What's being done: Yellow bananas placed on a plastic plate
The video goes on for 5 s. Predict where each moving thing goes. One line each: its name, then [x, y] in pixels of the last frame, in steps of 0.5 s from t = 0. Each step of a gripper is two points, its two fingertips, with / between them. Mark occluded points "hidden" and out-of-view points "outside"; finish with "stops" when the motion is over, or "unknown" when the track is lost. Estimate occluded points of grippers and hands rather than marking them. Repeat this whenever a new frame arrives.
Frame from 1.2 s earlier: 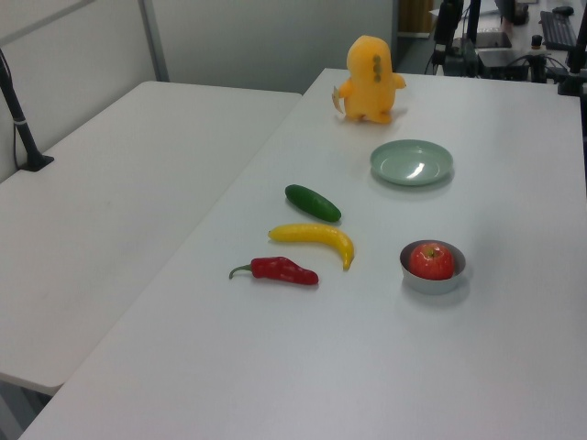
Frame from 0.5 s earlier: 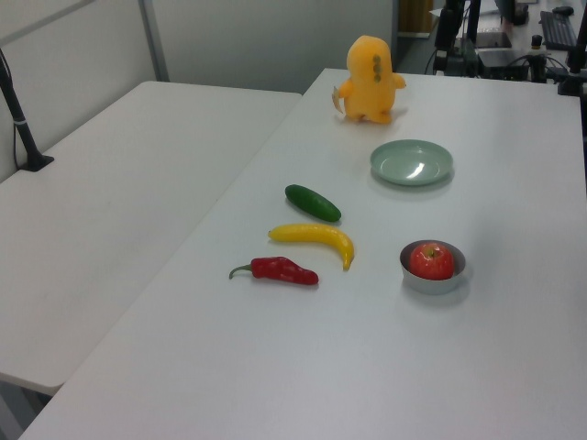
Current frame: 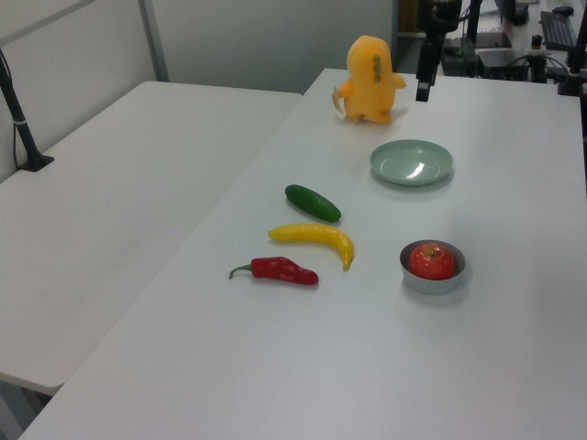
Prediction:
yellow banana: [316, 237] [316, 237] [316, 237] [316, 237] [316, 237] [317, 237] [316, 235] [314, 221] [325, 173] [360, 113] [396, 82]
gripper: [428, 87]/[421, 101] [392, 119]/[378, 133] [364, 153]/[349, 169] [354, 187]/[339, 207] [343, 213]/[327, 234] [332, 219]/[316, 238] [325, 229]/[320, 237] [320, 221]/[315, 228] [333, 166]/[327, 172] [374, 100]/[368, 104] [408, 79]/[403, 83]

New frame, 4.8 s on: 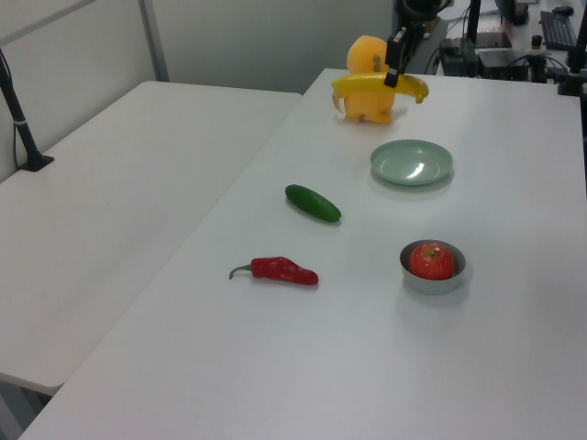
yellow banana: [382, 85] [411, 78] [429, 87] [420, 117] [415, 136] [412, 145] [412, 153] stops
gripper: [393, 82]/[388, 87] [420, 71]/[416, 76] [439, 83]/[437, 88] [427, 116]/[425, 122] [422, 136]/[419, 142] [419, 140]/[416, 146] [424, 131]/[416, 148] [445, 103]/[430, 117] [478, 56]/[453, 66] [463, 49]/[436, 59] [456, 62]/[434, 75]

